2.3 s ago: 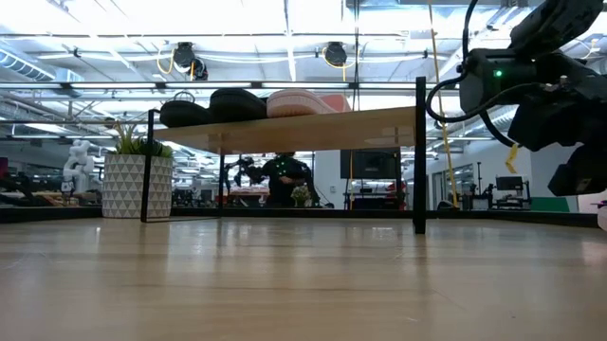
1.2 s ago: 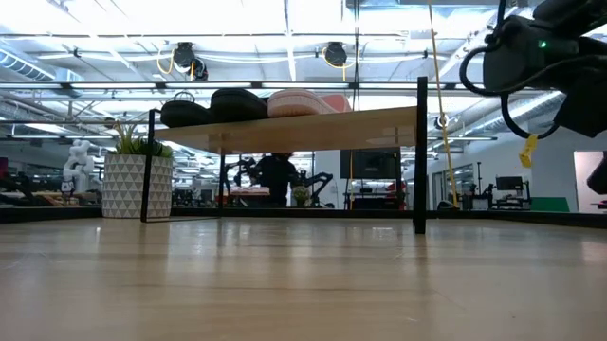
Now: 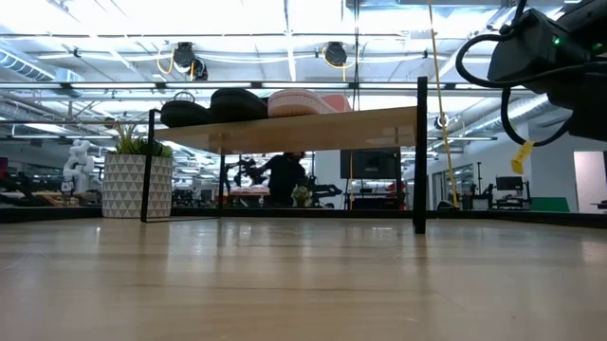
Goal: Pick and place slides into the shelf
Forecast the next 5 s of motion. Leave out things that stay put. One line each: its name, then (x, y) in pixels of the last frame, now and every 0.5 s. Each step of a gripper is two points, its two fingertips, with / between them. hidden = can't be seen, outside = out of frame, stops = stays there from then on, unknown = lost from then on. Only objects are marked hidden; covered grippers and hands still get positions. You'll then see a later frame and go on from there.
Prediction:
pink slide sandal: hidden hidden hidden hidden hidden hidden (370, 3) (369, 23) (374, 52) (381, 70) (381, 71)
robot's right gripper: outside outside outside outside outside outside outside outside (390, 27)/(390, 27) (397, 47)/(397, 47) (397, 43)/(397, 43)

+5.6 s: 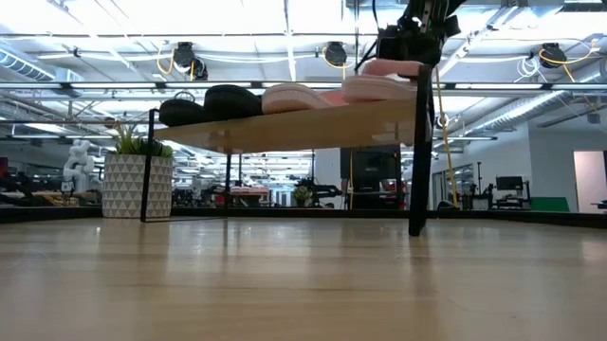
wooden shelf with black frame: (298, 133) (307, 132) (307, 131) (305, 130) (303, 130) (304, 128) stops
pink slide sandal: (305, 100) (313, 99) (311, 99) (308, 98) (305, 97) (301, 95) stops
robot's right gripper: (409, 72)/(409, 72) (409, 82)/(409, 82) (399, 95)/(399, 95) (392, 95)/(392, 95) (398, 91)/(398, 91) (405, 97)/(405, 97) (401, 83)/(401, 83) (398, 75)/(398, 75) (405, 76)/(405, 76) (408, 81)/(408, 81) (410, 85)/(410, 90)

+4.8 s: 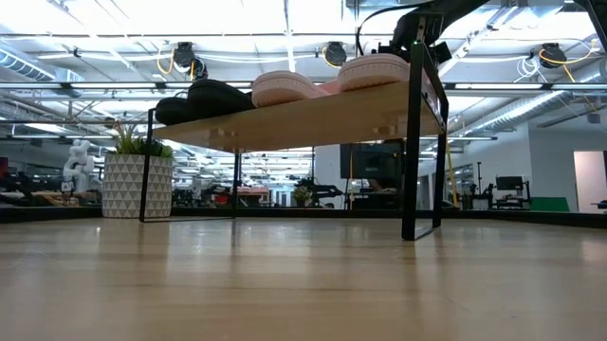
robot's left gripper: outside outside outside outside outside outside outside outside outside outside (152, 21)/(148, 1)
robot's right gripper: (408, 81)/(408, 82) (410, 86)/(409, 98) (410, 79)/(410, 98) (418, 82)/(417, 100) (419, 79)/(418, 97) (430, 61)/(431, 77) outside outside outside outside outside

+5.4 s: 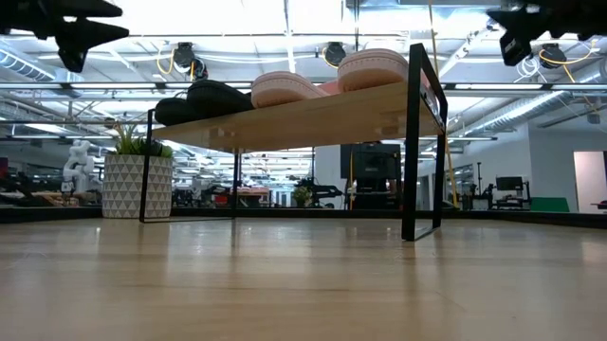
robot's left gripper: (133, 30)/(127, 11) (123, 66)/(119, 51) (122, 71)/(120, 57) (124, 76)/(122, 62) (127, 80)/(126, 66) (134, 96)/(133, 83) (132, 102)/(130, 93) stops
robot's right gripper: outside/(492, 6) (473, 74)/(475, 83) (459, 81)/(459, 93) (462, 67)/(456, 83) (459, 67)/(453, 84) (455, 84)/(451, 98) (453, 91)/(451, 103) stops

